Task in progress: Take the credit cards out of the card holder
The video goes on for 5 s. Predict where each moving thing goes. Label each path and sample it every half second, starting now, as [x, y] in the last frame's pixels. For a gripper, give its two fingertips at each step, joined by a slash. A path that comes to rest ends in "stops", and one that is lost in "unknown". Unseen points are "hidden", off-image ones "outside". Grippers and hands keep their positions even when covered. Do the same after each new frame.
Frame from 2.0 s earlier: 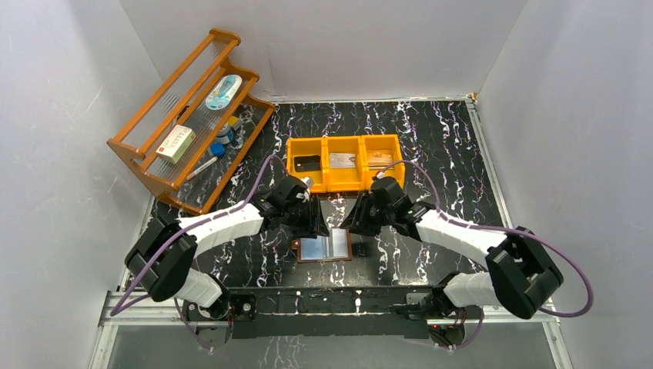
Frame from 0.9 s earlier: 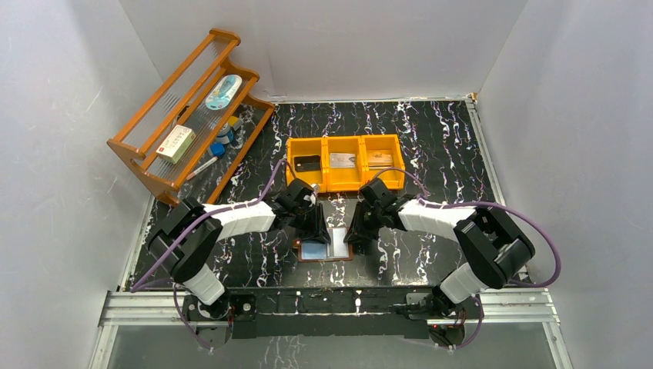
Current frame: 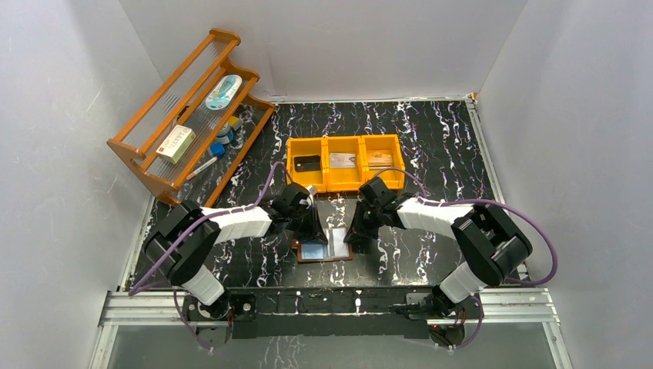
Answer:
robot's left gripper: [327, 242]/[328, 241] [325, 241]/[326, 241] [322, 241]/[330, 239] [325, 242]/[327, 241] [328, 241]/[330, 240] [327, 238]/[328, 238] [326, 237]/[327, 237] [329, 237]/[331, 236] [336, 229]/[337, 228] [328, 241]/[329, 240] [324, 246]/[326, 246]

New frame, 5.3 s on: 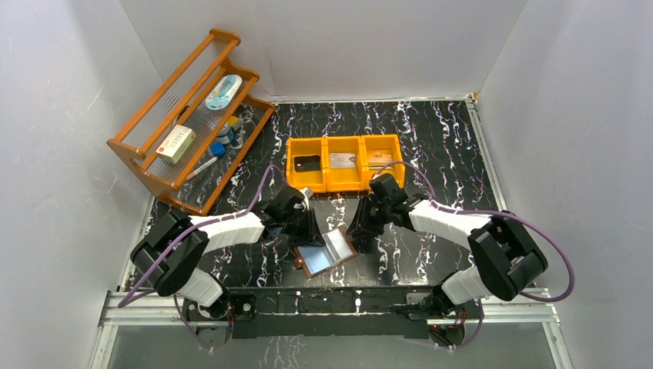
robot's left gripper: [323, 244]/[326, 244] [321, 247]/[328, 244] [321, 249]/[327, 247] [313, 244]/[324, 241] [308, 244]/[320, 241] [305, 252]/[318, 249] [313, 251]/[318, 249] [313, 241]/[322, 237] [312, 251]/[316, 249] [313, 250]/[315, 249] [317, 249]/[319, 248]
robot's right gripper: [347, 233]/[353, 235] [342, 243]/[345, 244] [341, 248]/[341, 248] [340, 246]/[341, 246] [333, 244]/[338, 244] stops

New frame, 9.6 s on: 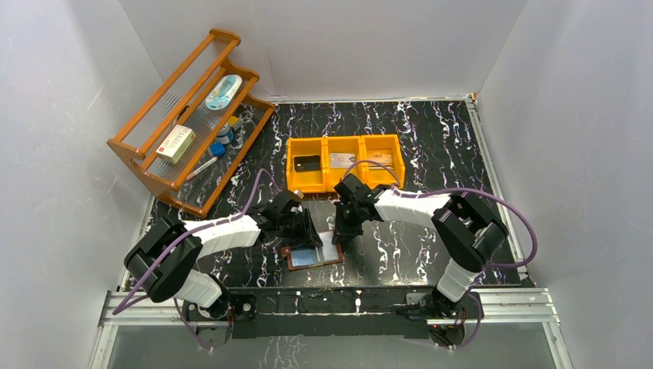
robot's left gripper: [316, 247]/[322, 244] [310, 248]/[313, 246] [312, 248]/[316, 246] [317, 246]/[318, 245] [316, 243]/[316, 243] [316, 243]/[318, 242] [324, 241]/[325, 241] [322, 240]/[323, 240] [317, 237]/[318, 237] [304, 238]/[310, 237] [305, 246]/[309, 245]

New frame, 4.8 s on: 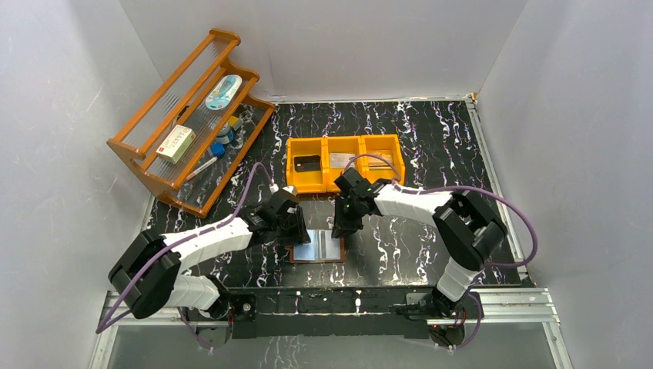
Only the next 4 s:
brown open card holder: [316, 246] [316, 246] [315, 247] [314, 248] [312, 249] [310, 250] [308, 251] stops
robot's left gripper: [303, 241]/[309, 240] [306, 247]/[310, 246] [294, 247]/[305, 244] [294, 247]/[303, 245] [297, 248]/[304, 246] [297, 249]/[304, 247] [293, 250]/[301, 247] [284, 241]/[299, 237] [299, 243]/[313, 239]
robot's right gripper: [333, 235]/[335, 236] [321, 238]/[328, 240] [326, 237]/[334, 238] [332, 239]/[337, 239] [333, 241]/[333, 241] [323, 242]/[328, 243] [321, 237]/[321, 237] [324, 240]/[325, 240] [321, 241]/[326, 243]

